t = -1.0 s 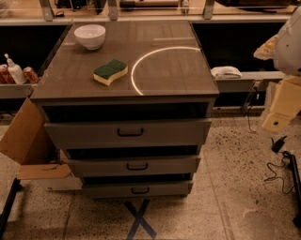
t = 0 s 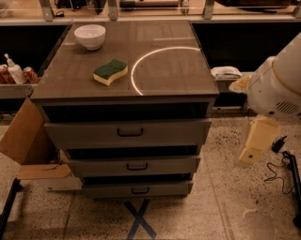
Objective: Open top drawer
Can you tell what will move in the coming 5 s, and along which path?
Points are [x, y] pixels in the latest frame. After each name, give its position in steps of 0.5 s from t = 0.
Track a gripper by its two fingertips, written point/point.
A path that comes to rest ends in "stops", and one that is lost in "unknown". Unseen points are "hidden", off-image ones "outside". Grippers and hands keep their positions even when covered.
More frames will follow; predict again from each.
grey drawer with black handle: [128, 130] [128, 130] [128, 130] [128, 130] [128, 130] [128, 130] [128, 130] [128, 131] [128, 131] [127, 139] [127, 147]
robot gripper with yellow fingers: [230, 88]/[240, 165] [216, 102]/[227, 176] [208, 110]/[218, 179] [197, 117]/[207, 179] [191, 120]/[200, 178] [180, 117]/[193, 171] [173, 114]/[188, 164] [169, 115]/[183, 161] [167, 118]/[177, 154] [172, 134]/[177, 152] [178, 149]/[180, 161]

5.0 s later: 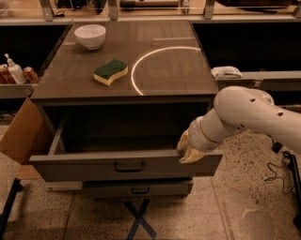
grey drawer with black handle: [127, 147] [127, 146] [127, 146] [127, 145] [127, 145] [127, 146] [127, 147] [126, 154] [126, 157] stops
robot gripper with yellow fingers: [178, 149]/[180, 161] [178, 149]/[180, 161] [178, 149]/[180, 160] [175, 143]/[182, 166] [169, 130]/[191, 186] [167, 142]/[187, 190] [167, 150]/[180, 184] [173, 163]/[179, 182] [175, 167]/[179, 182] [174, 154]/[188, 189] [174, 138]/[201, 199]

